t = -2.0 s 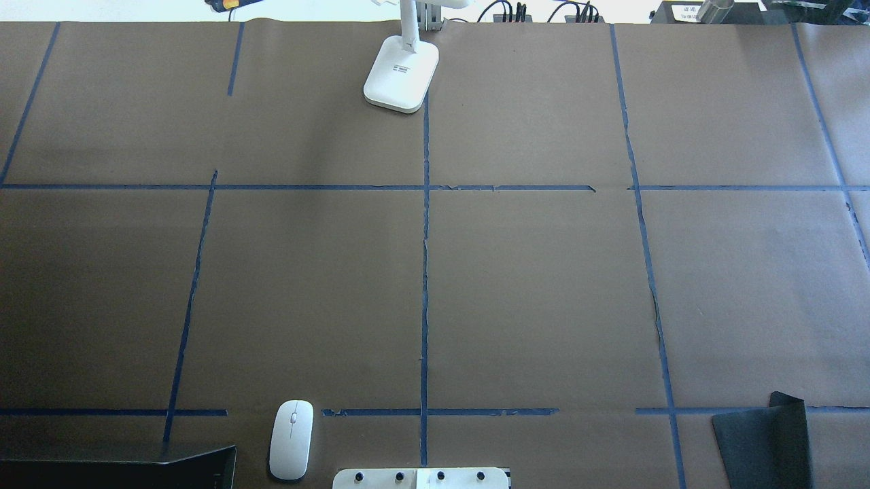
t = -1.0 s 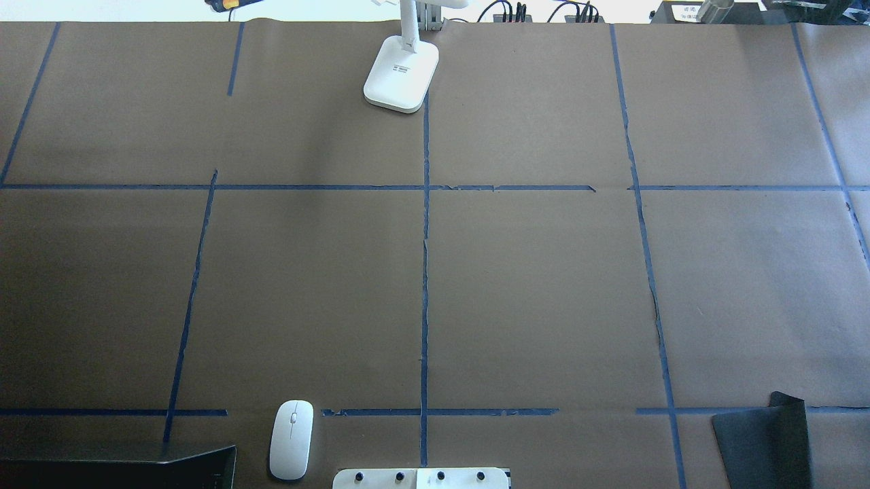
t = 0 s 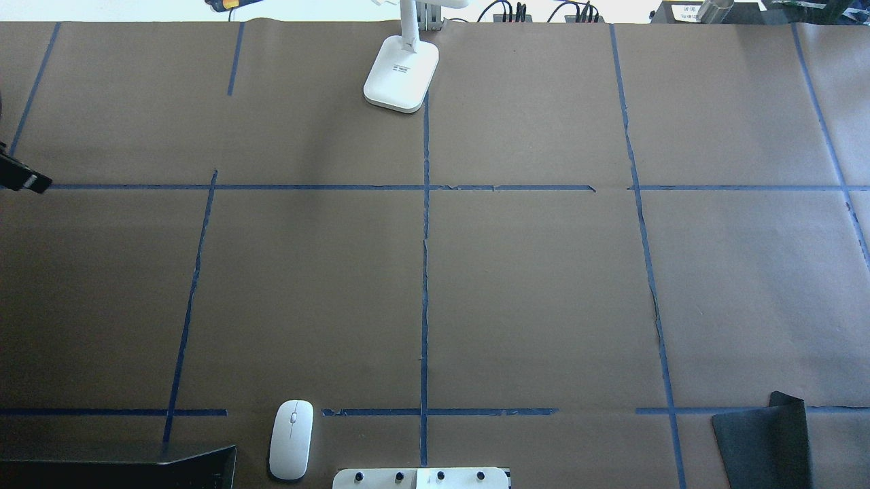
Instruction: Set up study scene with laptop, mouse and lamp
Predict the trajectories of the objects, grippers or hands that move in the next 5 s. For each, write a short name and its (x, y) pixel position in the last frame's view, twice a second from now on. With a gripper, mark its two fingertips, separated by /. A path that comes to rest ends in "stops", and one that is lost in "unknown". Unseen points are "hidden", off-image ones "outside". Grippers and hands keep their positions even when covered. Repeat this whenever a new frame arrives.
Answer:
open gray laptop: (116, 474) (116, 474) (116, 474) (116, 474) (116, 474) (116, 474) (121, 471) (130, 465) (117, 444) (120, 374) (185, 318)
robot's left gripper: (4, 157)/(45, 190) (71, 262)/(89, 320) (81, 348)/(71, 426) (50, 368)/(30, 448) (57, 395)/(33, 474) (64, 405)/(41, 479) (63, 420)/(49, 468) (59, 440)/(57, 445) (39, 387)/(37, 392) (43, 282)/(41, 285) (126, 196)/(125, 199)

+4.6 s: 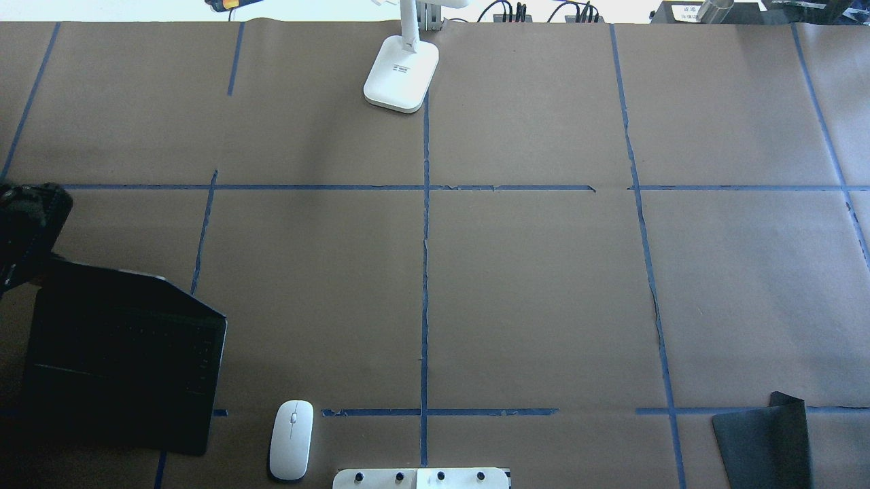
open gray laptop: (121, 359) (201, 308) (282, 258) (341, 218) (343, 205) (346, 192) (348, 181) stops
robot's left gripper: (58, 262)/(56, 266) (144, 183)/(143, 187) (254, 153)/(254, 155) (333, 139)/(334, 141) (344, 132)/(345, 134) (336, 114)/(336, 117) (334, 102)/(334, 107) (316, 69)/(318, 99) (226, 91)/(229, 128) (116, 127)/(143, 169) (7, 181)/(63, 203)

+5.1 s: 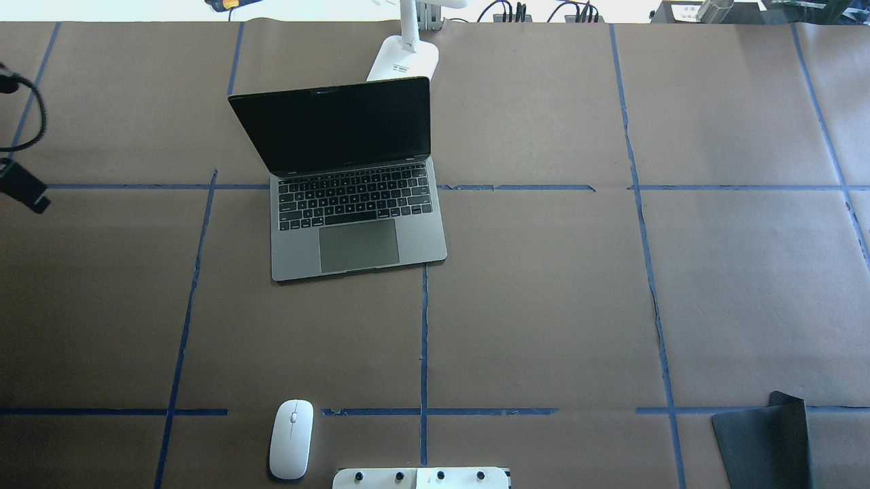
dark mouse pad: (764, 447) (764, 447) (764, 447) (764, 447) (764, 447) (764, 447) (761, 447) (729, 424) (666, 359) (595, 273) (520, 211)
robot's left gripper: outside/(44, 208) outside outside outside outside outside outside outside outside stops
robot's right gripper: outside (827, 304)/outside (771, 362)/(821, 365) (778, 398)/(827, 399) (785, 415)/(827, 414) (787, 419)/(813, 418) (793, 417)/(794, 417) (760, 390)/(761, 390) (690, 315)/(690, 315) (614, 226)/(614, 227) (540, 163)/(541, 164)

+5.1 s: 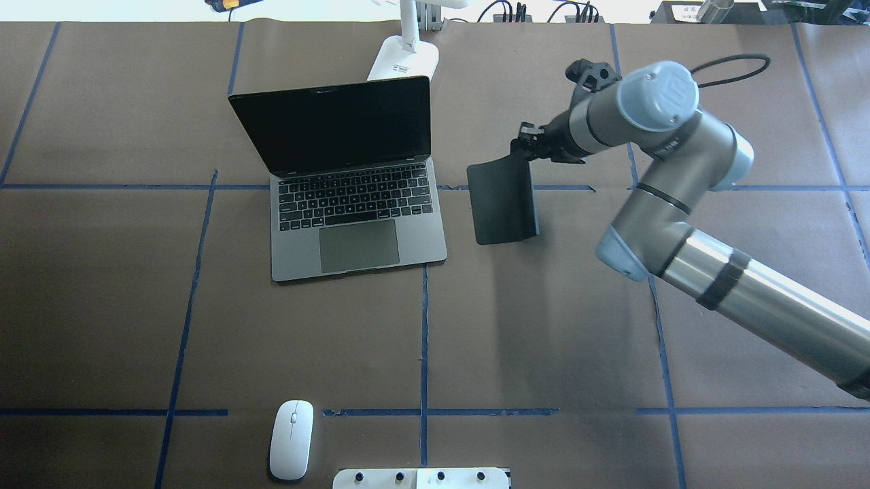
dark mouse pad: (503, 198) (475, 189) (482, 187) stops
robot's left gripper: outside outside outside outside (15, 243)/(80, 249) (150, 335)/(214, 338) (216, 421)/(279, 427) (245, 435)/(305, 435) (263, 440)/(321, 439) (262, 446)/(319, 445) (273, 447)/(330, 447)
robot's right gripper: (527, 155)/(527, 155) (491, 143)/(492, 143) (488, 139)/(513, 151) (562, 123)/(611, 129) (717, 123)/(769, 110) outside outside outside stops

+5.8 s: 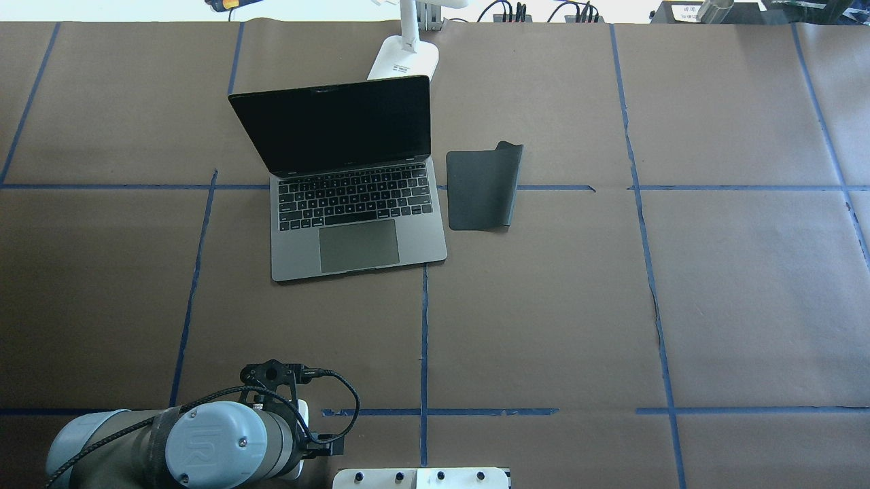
white computer mouse: (288, 439) (291, 439) (294, 439) (298, 439) (308, 422) (335, 371) (392, 294) (457, 229) (489, 191) stops
robot's left gripper: (273, 447)/(329, 446) (273, 446)/(329, 446) (272, 446)/(328, 446) (278, 448)/(324, 448) (287, 438)/(324, 437) (319, 381)/(357, 378) (373, 305)/(410, 302) (446, 235)/(479, 231) (476, 195)/(508, 190) (477, 190)/(517, 183) (484, 191)/(532, 182)

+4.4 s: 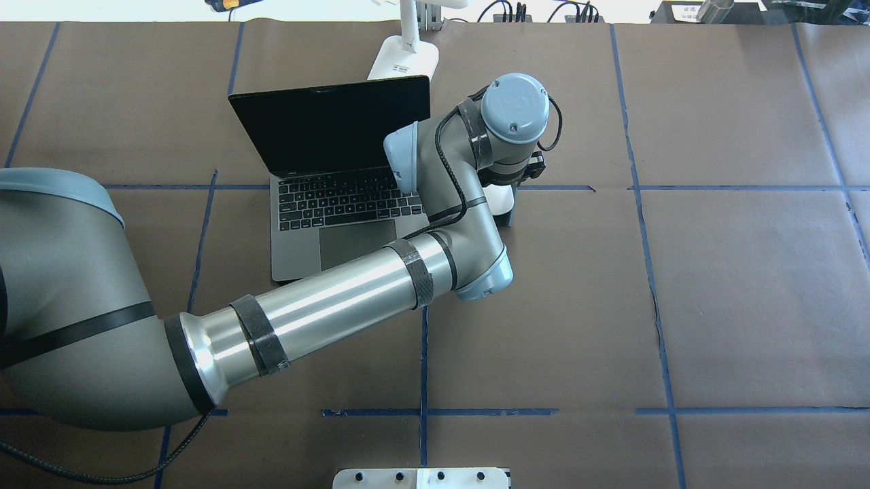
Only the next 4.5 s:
robot's left gripper: (479, 190)/(514, 183) (482, 191)/(530, 182) (476, 195)/(526, 185) (366, 232)/(419, 230) (204, 238)/(259, 249) outside/(38, 219) outside outside outside outside

